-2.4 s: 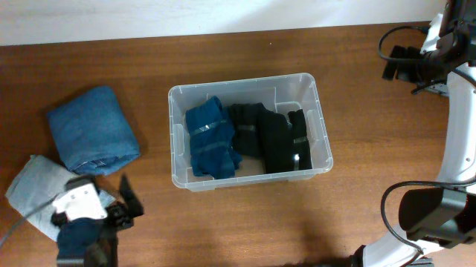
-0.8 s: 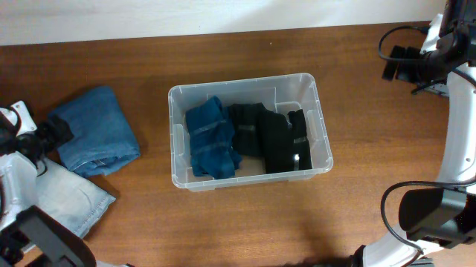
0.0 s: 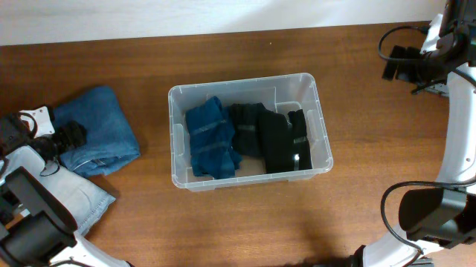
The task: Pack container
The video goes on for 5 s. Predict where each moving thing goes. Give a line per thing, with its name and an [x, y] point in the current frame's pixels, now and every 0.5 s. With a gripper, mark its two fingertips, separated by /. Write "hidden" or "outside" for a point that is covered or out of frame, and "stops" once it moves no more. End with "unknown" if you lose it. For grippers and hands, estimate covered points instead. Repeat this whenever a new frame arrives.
folded dark blue jeans: [94, 131] [94, 131] [98, 129] [100, 129] [99, 129] [98, 129] [109, 117] [123, 101] [147, 89] [162, 87] [167, 66]
clear plastic bin: [249, 131] [249, 131] [249, 131] [249, 131] [249, 131] [249, 131] [249, 131] [249, 131] [258, 133] [274, 139] [274, 139]
robot's left gripper: [56, 140]/[86, 128] [70, 132]/[72, 131] [71, 125]/[74, 124] [66, 134]/[85, 125] [59, 141]/[84, 129] [70, 139]/[82, 133] [74, 133]/[76, 132] [58, 101]/[61, 99] [144, 81]/[148, 81] [154, 83]/[158, 83] [142, 57]/[147, 58]

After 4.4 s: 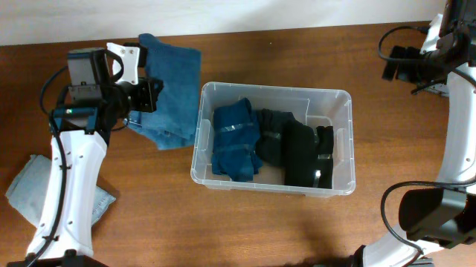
folded dark blue jeans: [165, 93] [150, 62] [230, 84] [239, 118] [239, 134] [231, 137] [225, 140] stops
clear plastic bin: [274, 139] [274, 139] [274, 139] [274, 139] [269, 140] [262, 141] [256, 142] stops
robot's left gripper: [157, 83]/[161, 83] [139, 59]/[143, 60] [220, 77]/[223, 78] [240, 105]/[244, 105] [227, 126]/[231, 126] [197, 136]/[222, 133] [178, 106]/[217, 108] [199, 104]/[199, 104] [206, 114]/[206, 114] [207, 101]/[207, 101] [214, 157]/[214, 157]

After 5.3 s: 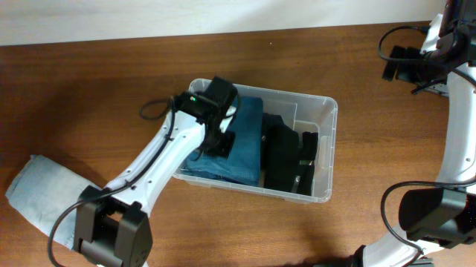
folded dark blue jeans: [225, 139] [225, 139] [225, 139] [225, 139] [225, 139] [222, 139] [210, 139] stops
clear plastic bin: [256, 141] [256, 141] [256, 141] [256, 141] [256, 141] [253, 141] [240, 139] stops
robot's left gripper: [216, 151]/[216, 151] [189, 98]/[190, 98] [98, 100]/[137, 89] [93, 97]/[133, 86] [93, 97]/[133, 86] [93, 97]/[133, 86] [93, 97]/[133, 86] [71, 103]/[110, 86] [5, 157]/[30, 121] [18, 206]/[35, 169] [28, 226]/[44, 193]
robot's right gripper: [386, 72]/[426, 84] [386, 72]/[426, 84] [380, 58]/[419, 70] [354, 111]/[355, 111] [325, 125]/[338, 129] [324, 122]/[328, 122] [305, 108]/[307, 108] [286, 86]/[318, 84] [370, 59]/[404, 70] [386, 60]/[420, 74] [386, 60]/[420, 74]

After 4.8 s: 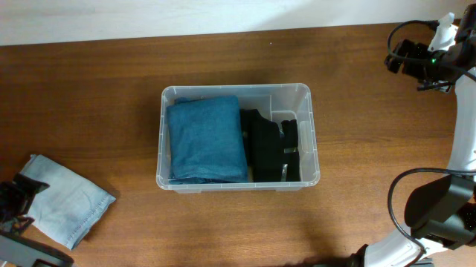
folded light blue jeans: [59, 200] [59, 200] [59, 200] [59, 200] [47, 184] [91, 98] [186, 67] [287, 98] [282, 113] [284, 121] [283, 133]
robot's left gripper: [34, 216]/[48, 184] [32, 235]/[50, 201] [43, 234]/[57, 207] [49, 224]/[56, 210] [40, 201]/[42, 197] [56, 90]/[59, 87] [241, 56]/[246, 56] [277, 94]/[281, 93] [269, 113]/[273, 111] [272, 123]/[277, 121] [274, 128]/[279, 125]

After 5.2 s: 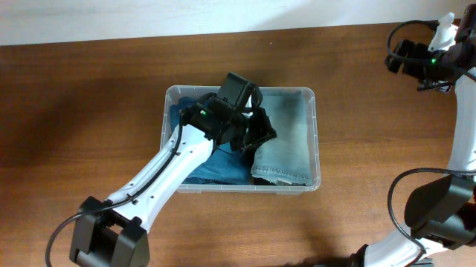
folded light blue jeans: [282, 138] [274, 142] stops
robot's left gripper: [270, 137]/[275, 135] [253, 137]/[276, 129] [262, 117]/[262, 117] [265, 156]/[265, 156] [257, 153]/[257, 153] [252, 152]/[252, 152] [209, 104]/[209, 104] [196, 111]/[196, 111] [123, 67]/[144, 63] [65, 80]/[105, 65] [65, 79]/[105, 64]

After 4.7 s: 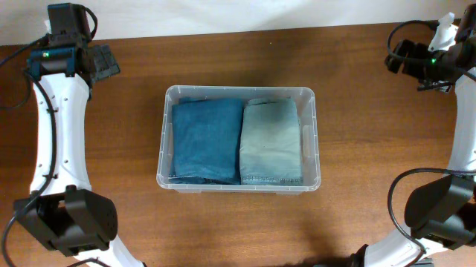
robot's left gripper: [65, 80]/[105, 65] [65, 80]/[105, 65] [65, 80]/[105, 65] [65, 80]/[105, 65] [65, 80]/[105, 65] [65, 80]/[105, 65] [65, 80]/[105, 65] [65, 80]/[105, 65] [65, 80]/[105, 65] [65, 80]/[105, 65] [50, 83]/[95, 65]
robot's right gripper: [386, 61]/[420, 74] [384, 60]/[418, 73] [308, 60]/[354, 45] [351, 136]/[408, 114] [343, 150]/[391, 141] [338, 151]/[382, 144] [331, 156]/[371, 150] [329, 160]/[368, 155] stops

